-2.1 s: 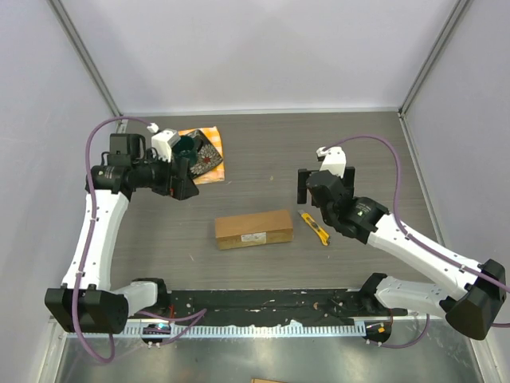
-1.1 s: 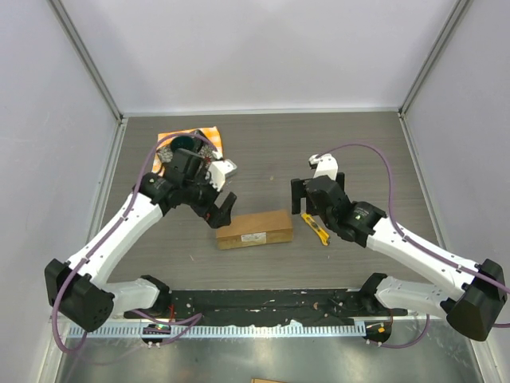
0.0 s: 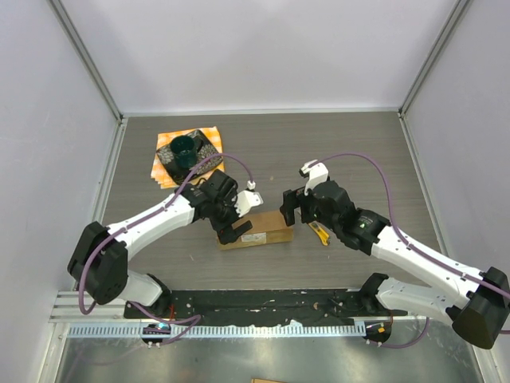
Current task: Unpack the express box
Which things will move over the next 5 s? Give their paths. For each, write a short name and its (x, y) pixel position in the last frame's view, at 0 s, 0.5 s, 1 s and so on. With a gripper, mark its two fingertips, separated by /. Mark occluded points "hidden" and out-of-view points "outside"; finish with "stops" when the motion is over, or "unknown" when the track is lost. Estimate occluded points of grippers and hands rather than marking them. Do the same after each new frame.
brown cardboard express box: (254, 229) (252, 222) (251, 216) (251, 212) (251, 208) (244, 204) (235, 201) (236, 196) (239, 191) (242, 193) (244, 202)
robot's left gripper: (226, 217)/(235, 240) (223, 213)/(231, 227) (228, 206)/(233, 217) (227, 204)/(233, 215) (225, 197)/(233, 207) (229, 200)/(235, 206) (224, 203)/(233, 213) (212, 185)/(226, 198) (222, 188)/(229, 195) (226, 196)/(229, 202) (221, 204)/(225, 213)
robot's right gripper: (282, 209)/(307, 199) (281, 209)/(305, 199) (271, 206)/(294, 194) (265, 203)/(286, 190) (263, 202)/(282, 191) (259, 202)/(276, 190) (250, 192)/(263, 183) (253, 193)/(265, 186) (255, 189)/(267, 181) (271, 174)/(289, 167) (279, 198)/(295, 193)

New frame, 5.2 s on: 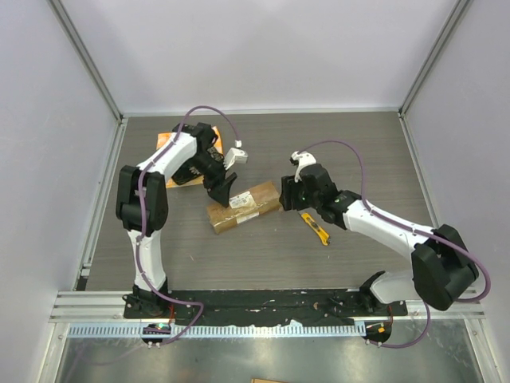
yellow utility knife: (315, 228) hidden hidden hidden hidden hidden hidden (315, 228) hidden hidden (278, 203)
robot's left gripper: (226, 196)/(229, 206) (227, 186)/(233, 201) (215, 221)/(224, 236) (210, 201)/(224, 221) (209, 201)/(223, 221) (210, 206)/(224, 225) (197, 202)/(212, 219) (196, 207)/(210, 222) (199, 203)/(211, 218) (196, 198)/(209, 213) (214, 196)/(225, 215)
robot's right gripper: (281, 200)/(296, 196) (298, 214)/(319, 212) (306, 222)/(328, 223) (305, 230)/(326, 230) (304, 230)/(324, 231) (305, 229)/(324, 229) (276, 209)/(298, 201) (267, 206)/(289, 193) (305, 223)/(328, 222) (307, 228)/(322, 230) (301, 223)/(307, 222)

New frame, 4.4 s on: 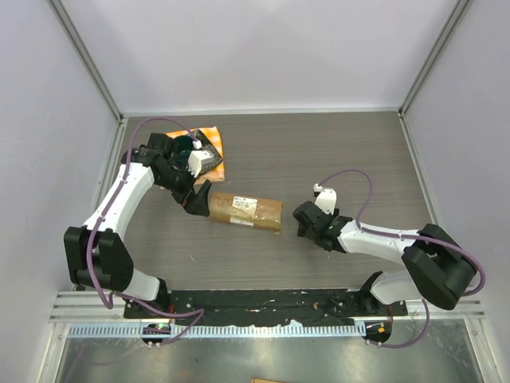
yellow utility knife: hidden hidden (267, 210) hidden hidden hidden (237, 265) stops
robot's left gripper: (197, 198)/(210, 213) (210, 196)/(222, 215) (235, 183)/(238, 201) (241, 188)/(239, 208) (245, 204)/(243, 218) (245, 211)/(244, 217) (243, 215)/(242, 216) (221, 238)/(222, 243) (218, 236)/(218, 242) (219, 229)/(219, 235) (220, 228)/(220, 235)
robot's right gripper: (306, 228)/(324, 230) (305, 226)/(311, 226) (270, 220)/(275, 215) (264, 220)/(269, 213) (260, 211)/(264, 204) (262, 212)/(265, 206) (265, 215)/(265, 215) (265, 257)/(269, 251) (244, 272)/(249, 266) (247, 274)/(251, 268) (244, 268)/(252, 257)

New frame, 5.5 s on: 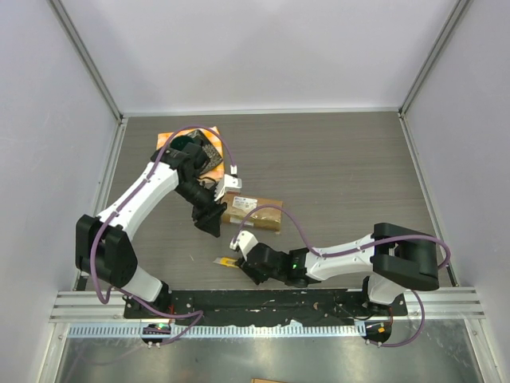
yellow utility knife: (237, 264) (235, 256) (236, 242) (243, 232) (244, 232) hidden (251, 164) (246, 173) (245, 176) (245, 176) (253, 177)
robot's left gripper: (221, 225)/(220, 235) (222, 224)/(221, 235) (227, 227)/(226, 242) (229, 231)/(227, 246) (230, 238)/(230, 241) (236, 233)/(235, 235) (237, 179)/(236, 181) (235, 190)/(234, 192) (235, 193)/(234, 195) (235, 195)/(235, 197) (236, 194)/(233, 201)
robot's right gripper: (247, 271)/(254, 261) (252, 268)/(256, 261) (256, 248)/(259, 241) (259, 242)/(262, 234) (255, 241)/(258, 234) (255, 237)/(266, 218) (262, 204)/(283, 187) (246, 180)/(259, 168) (234, 182)/(238, 177) stops

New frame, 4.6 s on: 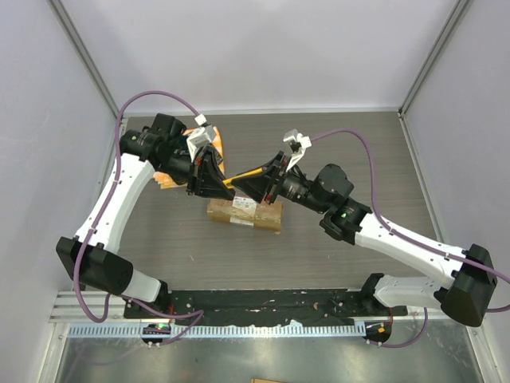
brown cardboard express box: (245, 212) (245, 212) (245, 212) (245, 212) (245, 213) (245, 216) (248, 221) (255, 229) (261, 238) (261, 244) (262, 242)
yellow utility knife: (245, 176) (256, 178) (278, 179) (279, 183) (279, 186) (279, 186) (275, 191) (267, 200) (263, 209) (262, 223) (265, 223)
robot's left gripper: (235, 195)/(235, 197) (235, 191)/(231, 210) (214, 199)/(222, 220) (217, 191)/(222, 217) (223, 192)/(223, 218) (223, 199)/(220, 224) (220, 211)/(217, 230) (230, 212)/(225, 227) (235, 235)/(232, 245) (234, 236)/(231, 248) (238, 226)/(236, 237)
robot's right gripper: (233, 181)/(236, 176) (237, 180)/(239, 178) (269, 179)/(273, 177) (269, 184)/(274, 182) (270, 184)/(274, 182) (270, 184)/(274, 182) (270, 186)/(274, 184) (263, 193)/(267, 190) (254, 209)/(257, 205) (251, 226)/(254, 222) (255, 224)/(257, 220)

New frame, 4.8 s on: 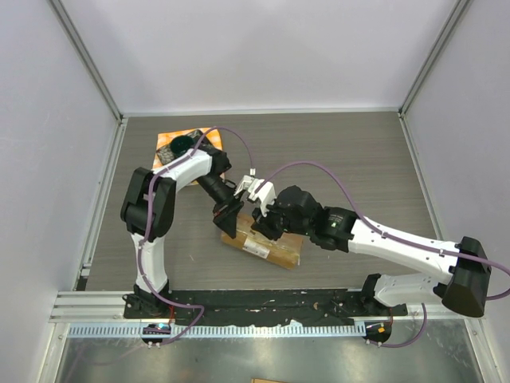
brown cardboard express box: (262, 241) (262, 245) (260, 237) (259, 241) (258, 250) (258, 251) (258, 251) (258, 251) (258, 250) (259, 250) (261, 243)
yellow utility knife: (264, 225) (269, 217) (268, 216) (267, 216) (267, 215) (271, 215) (274, 214) (278, 213) (281, 211) stops
robot's left gripper: (238, 224)/(236, 237) (234, 241)/(234, 248) (227, 235)/(234, 230) (223, 222)/(230, 223) (217, 216)/(224, 217) (207, 221)/(210, 241) (220, 230)/(219, 255) (224, 234)/(221, 259) (227, 239)/(222, 264) (227, 238)/(224, 263) (228, 234)/(227, 258)
robot's right gripper: (253, 226)/(256, 222) (258, 218)/(261, 214) (258, 216)/(261, 212) (256, 216)/(259, 213) (256, 214)/(259, 211) (260, 216)/(263, 213) (263, 217)/(266, 214) (269, 211)/(272, 208) (271, 211)/(275, 208) stops

